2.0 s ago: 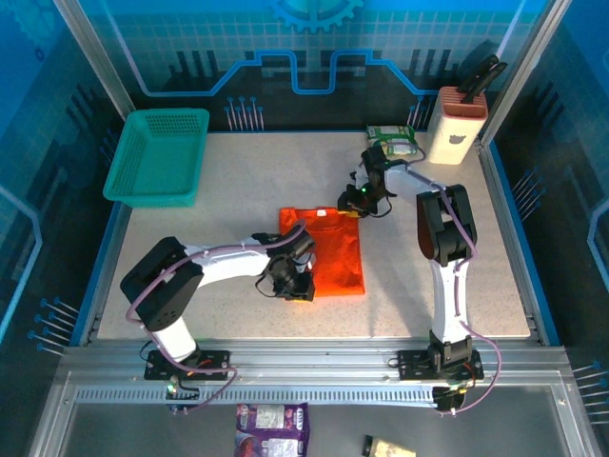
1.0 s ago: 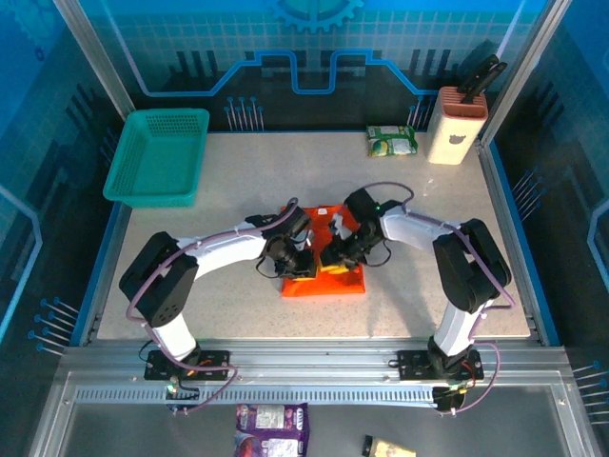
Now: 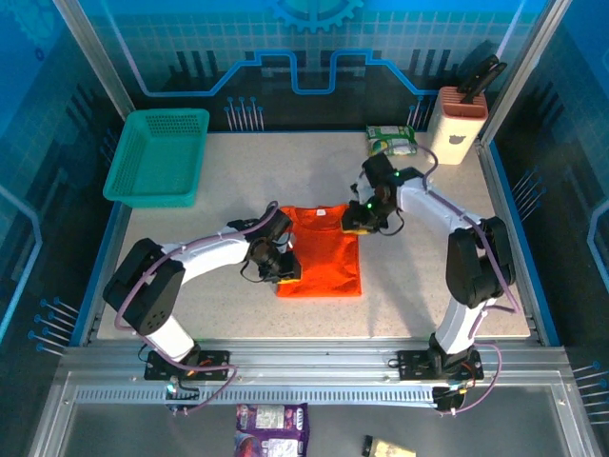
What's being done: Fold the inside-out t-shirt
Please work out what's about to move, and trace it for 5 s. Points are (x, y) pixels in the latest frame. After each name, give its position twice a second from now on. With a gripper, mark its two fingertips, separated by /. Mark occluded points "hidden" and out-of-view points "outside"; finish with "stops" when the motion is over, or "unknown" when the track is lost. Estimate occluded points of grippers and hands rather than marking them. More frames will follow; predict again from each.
robot's left gripper: (292, 280)/(298, 279) (290, 277)/(295, 276) (290, 277)/(295, 276) (290, 277)/(295, 276) (288, 276)/(294, 275) (267, 240)/(277, 237) (268, 226)/(279, 224) (272, 229)/(281, 229) (291, 230)/(291, 230) (279, 221)/(279, 221) (289, 223)/(295, 221)
robot's right gripper: (345, 231)/(354, 232) (353, 218)/(363, 219) (351, 224)/(361, 224) (346, 226)/(354, 227) (347, 226)/(351, 227) (348, 226)/(349, 226) (348, 226)/(349, 226) (348, 226)/(349, 226) (348, 226)/(349, 226) (352, 224)/(353, 224) (356, 220)/(356, 220)

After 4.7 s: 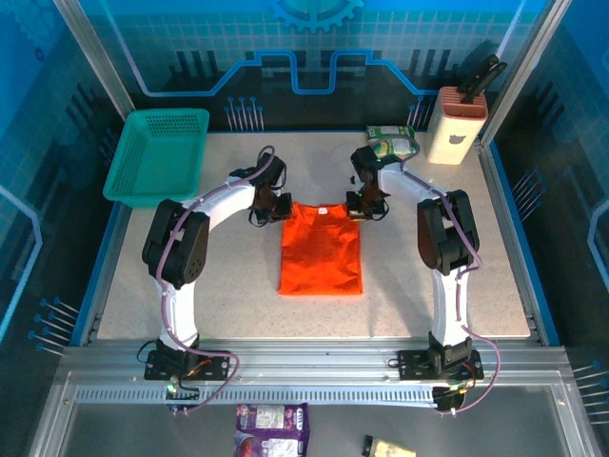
orange t-shirt: (321, 250) (322, 251) (323, 251) (323, 251) (320, 247) (330, 225) (326, 149) (324, 160) (321, 172) (323, 178) (328, 180)
robot's left gripper: (285, 218)/(285, 218) (287, 225)/(296, 222) (287, 229)/(297, 226) (294, 228)/(299, 226) (294, 221)/(294, 221) (298, 200)/(298, 200) (301, 133)/(302, 133) (296, 169)/(296, 169) (293, 166)/(293, 166) (303, 137)/(303, 138) (303, 168)/(304, 168)
robot's right gripper: (355, 220)/(356, 220) (356, 220)/(356, 220) (356, 220)/(356, 220) (355, 221)/(356, 221) (356, 218)/(356, 218) (361, 188)/(361, 188) (366, 132)/(367, 132) (359, 159)/(360, 159) (361, 164)/(362, 164) (363, 134)/(363, 134) (366, 150)/(366, 150)

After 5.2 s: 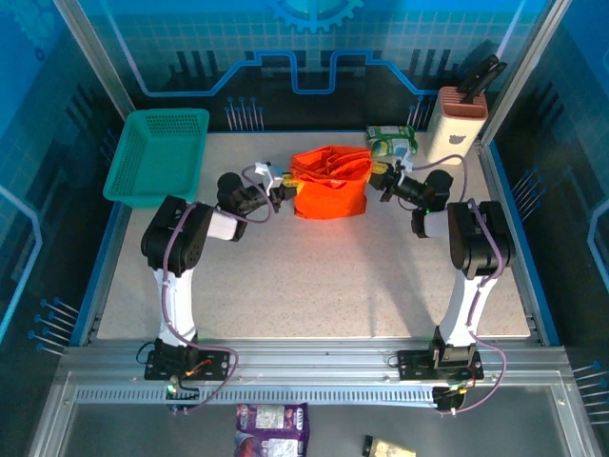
orange t-shirt: (330, 181) (330, 205) (330, 229) (328, 233) (326, 232) (326, 236) (325, 242) (324, 250) (321, 235) (323, 224) (325, 233)
robot's left gripper: (303, 180)/(303, 180) (303, 213)/(304, 213) (305, 240)/(306, 240) (305, 222)/(305, 222) (292, 222)/(292, 222) (304, 164)/(304, 164) (302, 255)/(302, 255) (298, 252)/(299, 252) (296, 227)/(296, 227) (300, 207)/(301, 207) (296, 225)/(298, 225)
robot's right gripper: (364, 169)/(365, 168) (362, 200)/(363, 199) (356, 227)/(356, 227) (364, 221)/(365, 221) (369, 211)/(369, 211) (363, 157)/(363, 157) (356, 245)/(357, 244) (358, 251)/(358, 251) (356, 230)/(357, 231) (360, 227)/(360, 227) (365, 231)/(365, 231)

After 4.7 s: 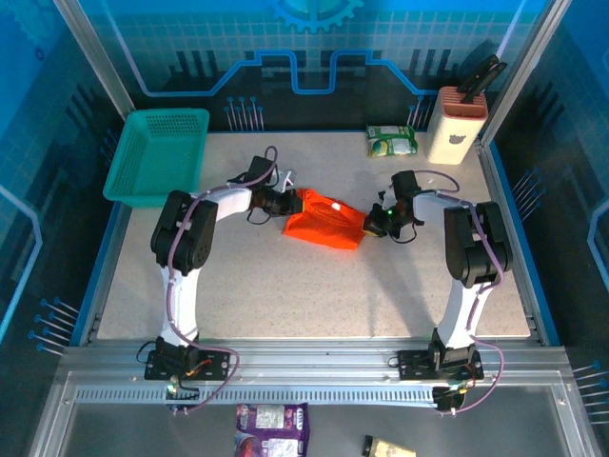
orange t-shirt: (324, 221) (326, 242) (326, 246) (326, 246) (324, 249) (324, 250) (324, 250) (327, 247) (330, 245) (330, 243) (328, 236)
robot's left gripper: (302, 210)/(303, 210) (287, 247)/(292, 245) (288, 223)/(294, 221) (303, 229)/(305, 229) (297, 236)/(300, 236) (301, 231)/(306, 231) (322, 287)/(325, 287) (302, 272)/(304, 272) (313, 239)/(315, 239) (309, 239)/(310, 239) (311, 228)/(313, 229)
robot's right gripper: (364, 231)/(364, 231) (365, 231)/(368, 233) (363, 220)/(369, 221) (343, 252)/(346, 254) (353, 246)/(358, 248) (334, 213)/(338, 216) (329, 215)/(333, 217) (350, 216)/(355, 219) (351, 231)/(357, 235) (348, 252)/(354, 256) (364, 239)/(376, 246)

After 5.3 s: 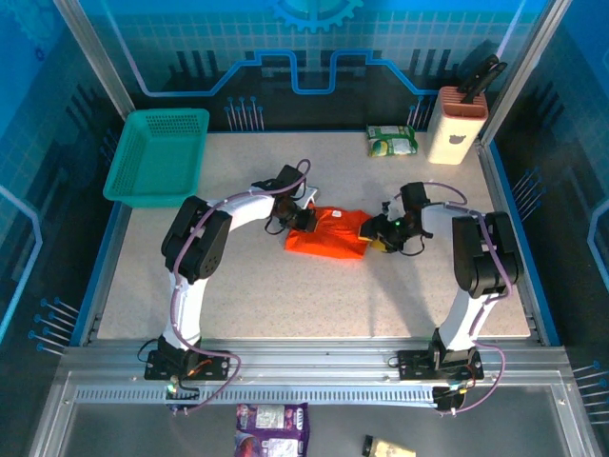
orange t-shirt: (327, 231) (327, 231) (327, 230) (358, 222) (420, 206) (450, 196) (455, 193) stops
robot's left gripper: (311, 228)/(313, 228) (311, 228)/(313, 228) (309, 227)/(311, 227) (293, 204)/(300, 205) (275, 218)/(282, 219) (259, 224)/(266, 223) (247, 226)/(258, 225) (221, 228)/(251, 225) (203, 224)/(235, 223) (202, 211)/(233, 213) (203, 214)/(233, 215)
robot's right gripper: (359, 237)/(370, 245) (359, 237)/(367, 243) (358, 235)/(361, 237) (386, 222)/(386, 222) (452, 202)/(453, 202) (482, 194)/(482, 194) (480, 194)/(497, 194) (423, 184)/(458, 182) (389, 225)/(421, 219) (393, 220)/(424, 215) (393, 216)/(425, 212)

